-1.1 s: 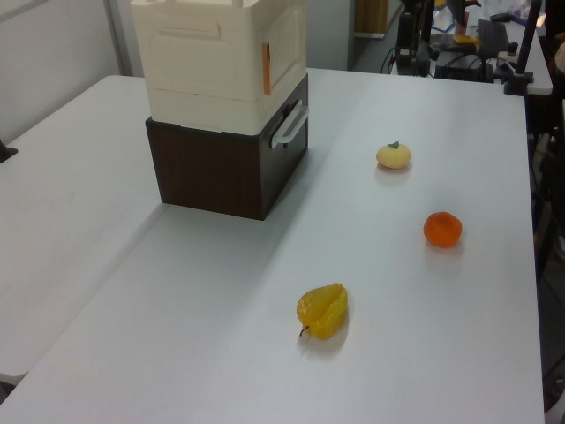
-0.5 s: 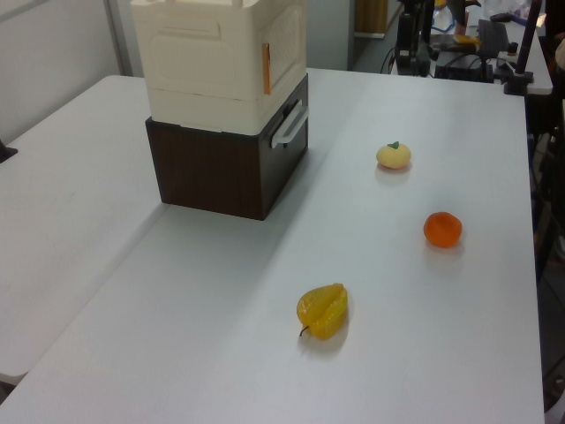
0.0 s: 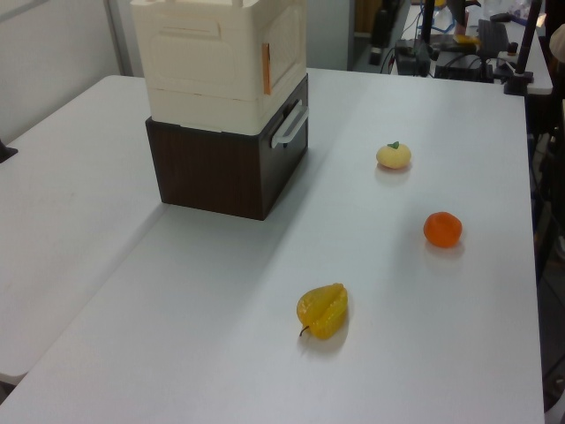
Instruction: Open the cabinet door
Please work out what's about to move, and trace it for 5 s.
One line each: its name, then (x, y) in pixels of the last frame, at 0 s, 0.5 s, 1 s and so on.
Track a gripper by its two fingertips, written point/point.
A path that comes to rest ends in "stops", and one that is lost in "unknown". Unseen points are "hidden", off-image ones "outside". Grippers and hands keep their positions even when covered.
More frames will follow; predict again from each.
cream cabinet door with orange handle: (283, 49) (283, 49) (283, 49) (283, 49) (283, 49) (285, 49) (290, 50) (304, 50) (322, 49) (331, 48) (337, 46)
gripper: (384, 48)/(375, 65) (315, 49)/(300, 65) (288, 53)/(273, 71) (281, 58)/(270, 72) (275, 67)/(271, 72) (275, 70)/(273, 73) (292, 70)/(289, 73) (326, 62)/(317, 73) (359, 15)/(344, 32) (340, 2)/(322, 17) (346, 27)/(330, 46)

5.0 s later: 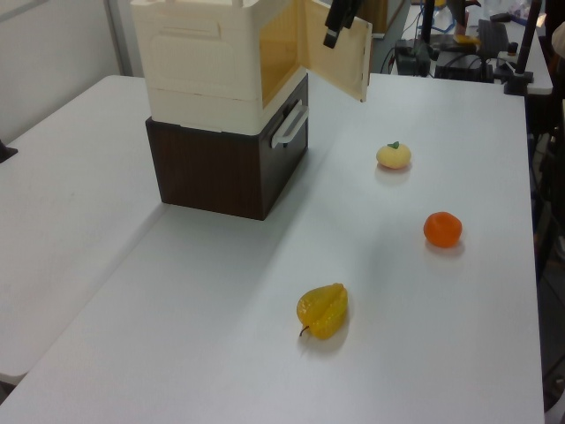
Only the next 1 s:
cream cabinet door with orange handle: (336, 46) (350, 41) (358, 35)
gripper: (346, 27)/(329, 45) (374, 28)/(361, 48) (391, 44)/(381, 63)

